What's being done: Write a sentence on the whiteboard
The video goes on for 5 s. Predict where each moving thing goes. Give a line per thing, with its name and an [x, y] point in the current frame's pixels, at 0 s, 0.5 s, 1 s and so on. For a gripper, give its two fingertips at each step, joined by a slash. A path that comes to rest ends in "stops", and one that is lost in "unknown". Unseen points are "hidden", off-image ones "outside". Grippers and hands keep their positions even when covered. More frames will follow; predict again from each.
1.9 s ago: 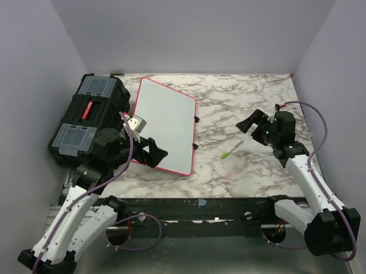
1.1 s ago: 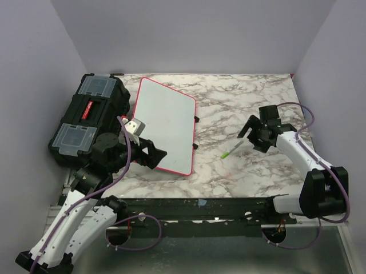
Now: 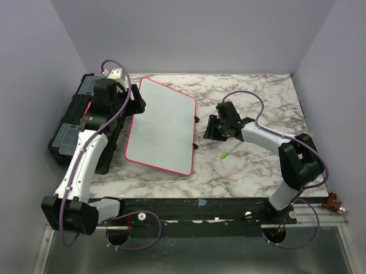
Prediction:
red-framed whiteboard: [162, 127] [162, 127] [162, 127] [164, 126] [178, 128] [189, 127] stops
green marker cap: [225, 155] [225, 155] [225, 155] [225, 155] [225, 155] [225, 155] [225, 155] [225, 155] [225, 155] [230, 161] [232, 154]
robot's left gripper: [128, 105]/[144, 103] [130, 98]/[145, 95] [133, 102]/[149, 98] [142, 99]/[157, 97] [168, 94]/[182, 95] [186, 87]/[200, 92] [175, 78]/[192, 86] [147, 116]/[166, 126] [141, 148]/[159, 156] [145, 152]/[162, 159] [154, 150]/[169, 158]
robot's right gripper: [204, 137]/[211, 139] [202, 140]/[209, 141] [200, 144]/[206, 145] [205, 144]/[211, 145] [214, 139]/[231, 140] [228, 144]/[245, 150] [235, 143]/[249, 149] [239, 143]/[248, 148] [236, 144]/[243, 148] [239, 147]/[239, 147] [242, 143]/[242, 143]

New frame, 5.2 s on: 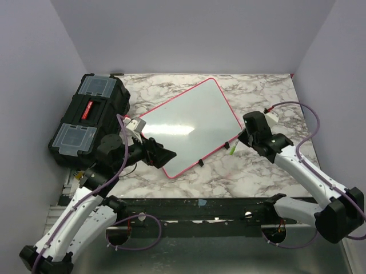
white marker pen: [237, 142] [236, 131] [238, 126] [239, 124] [240, 124] [235, 122] [225, 118] [215, 113] [207, 118] [205, 132] [210, 132]
green marker cap: [232, 151] [229, 141] hidden hidden hidden hidden hidden hidden [190, 125] [187, 135] [193, 133]
robot's left gripper: [164, 146]/[176, 153] [201, 135]/[211, 140] [224, 126]/[232, 130] [228, 127]/[236, 130] [232, 128]/[237, 131] [232, 129]/[233, 130] [233, 128]/[234, 129] [210, 120]/[212, 121] [186, 122]/[188, 124] [190, 134]/[191, 136] [196, 131]/[197, 133]
robot's right gripper: [242, 135]/[242, 135] [240, 124]/[240, 124] [242, 121]/[242, 121] [244, 120]/[244, 120] [245, 119]/[245, 119] [245, 119]/[245, 120] [240, 108]/[251, 125] [230, 106]/[242, 112] [217, 117]/[222, 109] [213, 131]/[210, 119] [212, 132]/[209, 123]

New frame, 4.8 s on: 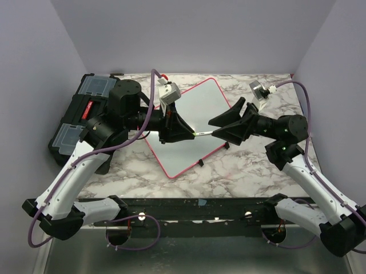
white marker pen: [208, 133] [212, 130] [215, 127] [215, 126] [215, 125] [215, 124] [214, 126] [211, 129] [210, 131] stops
green marker cap: [191, 135] [196, 131] [198, 129] [198, 128] [198, 128] [198, 128] [197, 130] [195, 133] [193, 134] stops
robot's left gripper: [194, 133]/[195, 135] [199, 129]/[200, 131] [201, 127]/[201, 129] [201, 126]/[202, 128] [201, 126]/[201, 128] [201, 127]/[202, 129] [200, 129]/[201, 130] [198, 132]/[198, 134] [196, 134]/[196, 136] stops
robot's right gripper: [213, 132]/[209, 122] [212, 133]/[208, 125] [209, 132]/[208, 127] [209, 131]/[207, 127] [209, 130]/[207, 126] [207, 128]/[206, 126] [206, 129]/[205, 125] [206, 129]/[204, 124] [203, 133]/[201, 128] [202, 133]/[201, 130] [200, 133]/[200, 132]

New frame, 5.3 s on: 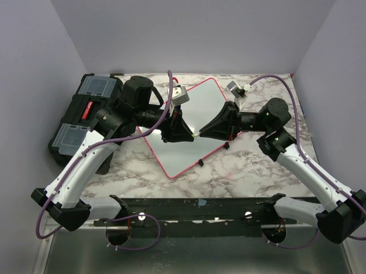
white marker pen: [207, 131] [207, 131] [207, 131] [207, 131] [207, 131] [206, 133] [211, 127] [222, 120] [237, 113] [244, 110] [246, 110]
green marker cap: [191, 136] [192, 135] [191, 135] [191, 135] [191, 135] [190, 135] [178, 132] [175, 135] [198, 150] hidden hidden
robot's left gripper: [194, 136]/[194, 138] [194, 134]/[195, 139] [192, 137]/[193, 140] [193, 136]/[193, 138] [194, 135]/[194, 138] [191, 134]/[192, 136] [179, 133]/[180, 135] [172, 133]/[174, 134] [198, 150]/[200, 152] [222, 164]/[223, 165] [222, 169]/[224, 170]
robot's right gripper: [200, 134]/[199, 132] [199, 133]/[199, 132] [200, 130]/[200, 129] [200, 131]/[199, 130] [201, 130]/[201, 129] [201, 131]/[201, 130] [208, 126]/[208, 126] [218, 120]/[219, 120] [240, 108]/[241, 108] [242, 107]/[243, 108] [244, 107]/[245, 107]

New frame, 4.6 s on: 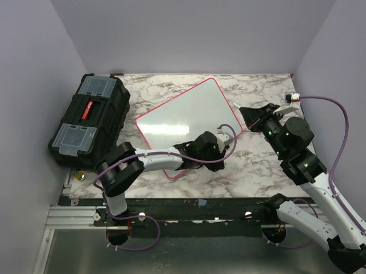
white marker pen: [244, 110] [246, 110] [246, 110] [246, 110] [245, 110] [239, 113] [229, 117] [219, 122] [214, 124] [210, 126] [204, 128]
robot's left gripper: [222, 165]/[224, 167] [222, 168]/[224, 170] [222, 167]/[227, 172] [215, 147]/[229, 161] [172, 120]/[190, 132] [143, 107]/[161, 112] [148, 102]/[160, 104] [149, 105]/[159, 105] [152, 108]/[159, 107] [156, 109]/[161, 109] [159, 109]/[161, 109]
robot's right gripper: [242, 107]/[243, 108] [244, 107]/[246, 107] [245, 107]/[246, 107] [245, 107]/[246, 107] [244, 108]/[245, 108] [236, 110]/[237, 110] [225, 114]/[226, 114] [217, 120]/[218, 120] [211, 124]/[212, 124] [208, 126]/[208, 125] [202, 129]/[203, 128]

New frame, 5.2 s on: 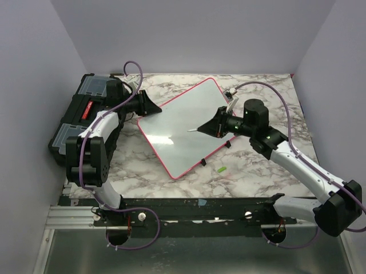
white marker pen: [201, 129] [184, 132] [172, 130] [165, 128] [164, 129] [163, 129] [168, 132] [169, 128] [169, 126] [173, 129] [174, 127]
robot's right gripper: [198, 129]/[199, 129] [181, 131]/[182, 131] [168, 129]/[169, 128] [162, 127]/[163, 127] [160, 128]/[161, 127] [160, 127]/[161, 126] [166, 130]/[167, 130] [167, 126]/[168, 125] [165, 121]/[166, 120] [171, 127]/[172, 127] [172, 121]/[173, 121]

